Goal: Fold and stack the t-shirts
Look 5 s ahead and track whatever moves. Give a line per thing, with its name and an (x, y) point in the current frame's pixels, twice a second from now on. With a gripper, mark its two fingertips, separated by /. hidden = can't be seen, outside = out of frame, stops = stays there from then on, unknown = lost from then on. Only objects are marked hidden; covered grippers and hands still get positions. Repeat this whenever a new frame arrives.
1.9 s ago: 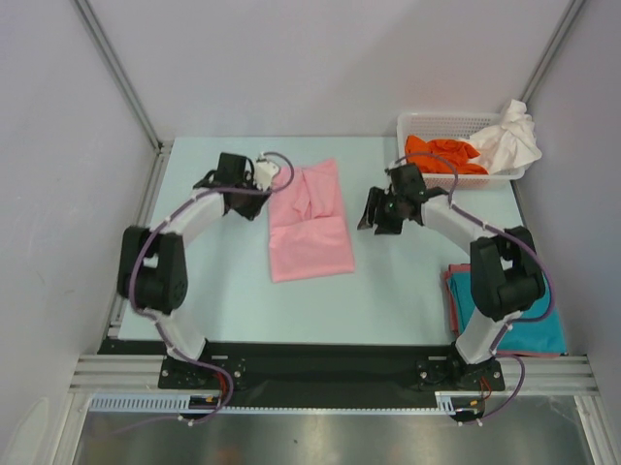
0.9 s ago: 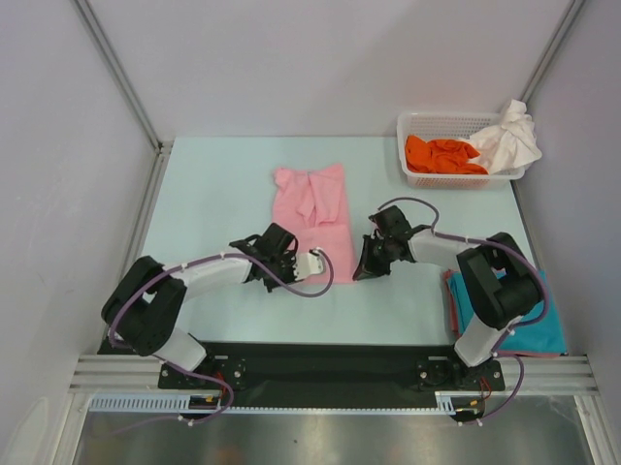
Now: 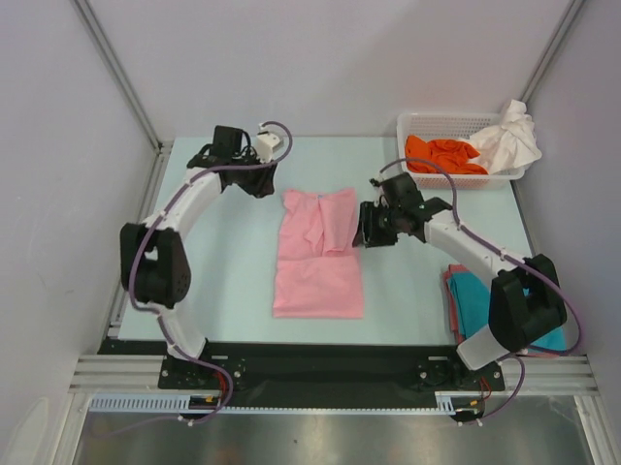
pink t-shirt: (319, 256) (319, 256) (319, 255) (318, 251) (315, 249) (314, 248) (314, 248) (314, 239) (313, 222) (312, 203) (314, 199)
robot's left gripper: (267, 186)/(275, 192) (276, 193)/(290, 196) (284, 196)/(289, 196) (276, 186)/(290, 187) (260, 169)/(283, 182) (279, 279)/(277, 309) (279, 291)/(276, 309) (281, 302)/(281, 302) (278, 251)/(278, 251) (280, 179)/(280, 179) (287, 169)/(287, 169)
robot's right gripper: (355, 244)/(366, 244) (350, 194)/(360, 199) (347, 189)/(351, 191) (345, 183)/(355, 189) (355, 184)/(374, 191) (356, 291)/(376, 292) (344, 304)/(360, 305) (351, 305)/(351, 305) (345, 247)/(345, 247) (351, 183)/(351, 183) (353, 179)/(353, 179)

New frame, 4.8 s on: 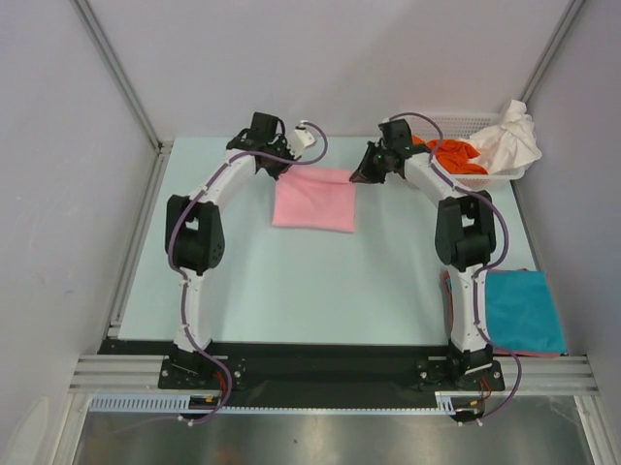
pink t-shirt: (314, 199) (314, 199) (314, 199) (314, 198) (324, 220) (371, 282) (411, 286) (453, 289) (484, 280) (494, 290) (499, 297)
robot's left gripper: (285, 170)/(285, 170) (275, 148)/(292, 162) (259, 163)/(279, 173) (247, 179)/(268, 187) (236, 180)/(258, 188) (235, 180)/(257, 188) (233, 167)/(256, 178) stops
robot's right gripper: (353, 180)/(353, 180) (358, 171)/(367, 176) (345, 188)/(364, 196) (341, 191)/(350, 197) (353, 217)/(353, 217) (397, 265)/(397, 265) (432, 257)/(432, 257) (467, 262)/(467, 262) (509, 255)/(509, 255) (534, 281)/(534, 281) (535, 284)/(556, 268)

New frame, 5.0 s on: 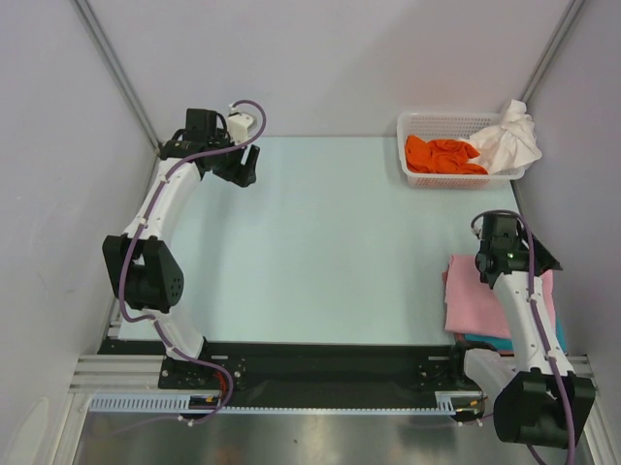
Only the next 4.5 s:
robot's left gripper: (234, 169)/(255, 179) (232, 171)/(253, 181) (229, 171)/(250, 182) (226, 172)/(247, 183) (226, 176)/(247, 187) (226, 177)/(247, 188) (224, 179)/(245, 190) (219, 179)/(243, 191) (200, 191)/(229, 203) (199, 237)/(228, 248)
robot's right gripper: (536, 284)/(559, 267) (487, 212)/(517, 211) (448, 254)/(465, 254) (452, 258)/(452, 258) (441, 254)/(467, 253) (537, 270)/(537, 270) (539, 276)/(539, 276) (525, 244)/(546, 259) (494, 194)/(528, 209) (488, 190)/(521, 206)

